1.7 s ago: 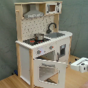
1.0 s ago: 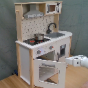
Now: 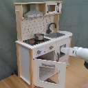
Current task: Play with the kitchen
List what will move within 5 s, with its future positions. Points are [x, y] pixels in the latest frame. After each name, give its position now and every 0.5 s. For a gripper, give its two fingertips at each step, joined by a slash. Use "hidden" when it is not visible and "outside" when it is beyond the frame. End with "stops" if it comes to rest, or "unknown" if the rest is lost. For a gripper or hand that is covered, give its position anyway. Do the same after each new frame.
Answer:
gripper: [62, 49]/[68, 49] [64, 42]/[70, 43] [65, 36]/[72, 38] [63, 31]/[69, 34] [60, 27]/[67, 31] [58, 26]/[64, 30] [55, 24]/[61, 30] [53, 24]/[59, 30] [51, 25]/[56, 31] [50, 27]/[55, 33] [48, 28]/[53, 34]

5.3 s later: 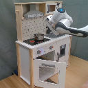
small steel pot: [39, 37] [39, 37] [39, 37] [39, 37] [39, 37] [39, 37] [39, 37] [39, 37] [40, 37] [42, 36] [45, 33]
gripper: [47, 28]/[52, 33] [45, 28]/[50, 34] [43, 30]/[48, 35] [41, 31]/[46, 36] [41, 32]/[45, 37] [42, 36]/[47, 39] [41, 37]/[46, 40] [41, 37]/[46, 39] [44, 38]/[44, 38] [46, 37]/[46, 37] [49, 34]/[49, 34]

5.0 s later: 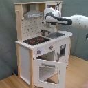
small steel pot: [45, 33] [48, 33] [50, 33] [52, 34] [54, 35] [55, 33] [55, 34] [54, 36] stops
gripper: [49, 34]/[49, 34] [52, 34]/[52, 34] [54, 34]/[54, 34] [57, 35]/[57, 35] [58, 36]/[58, 36] [59, 35]/[59, 35] [59, 36]/[59, 36] [58, 38]/[58, 38] [55, 38]/[60, 40] [54, 37]/[59, 39] [53, 34]/[57, 37]

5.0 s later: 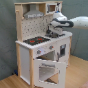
gripper: [53, 34]/[57, 37] [54, 32]/[59, 34] [55, 29]/[60, 32] [54, 25]/[60, 29] [53, 25]/[59, 29] [54, 26]/[61, 30] [55, 27]/[62, 31] [57, 28]/[64, 32] [59, 30]/[67, 34] [57, 34]/[66, 38] [55, 38]/[64, 41]

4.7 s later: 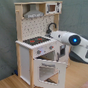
gripper: [57, 35]/[65, 39] [54, 40]/[63, 42] [52, 45]/[60, 47] [50, 51]/[58, 52] [48, 56]/[56, 55] [48, 59]/[55, 58] [48, 63]/[54, 61] [48, 65]/[54, 63] [49, 66]/[53, 65] [49, 68]/[53, 68] [49, 69]/[53, 70]

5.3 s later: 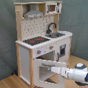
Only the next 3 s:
white oven door with window: [49, 75] [49, 75] [49, 75] [49, 74] [49, 73] [48, 70] [46, 68]
gripper: [49, 70]/[53, 71] [50, 70]/[54, 73] [51, 70]/[54, 74] [52, 69]/[55, 74] [54, 66]/[57, 72] [55, 61]/[58, 66] [54, 56]/[56, 62]

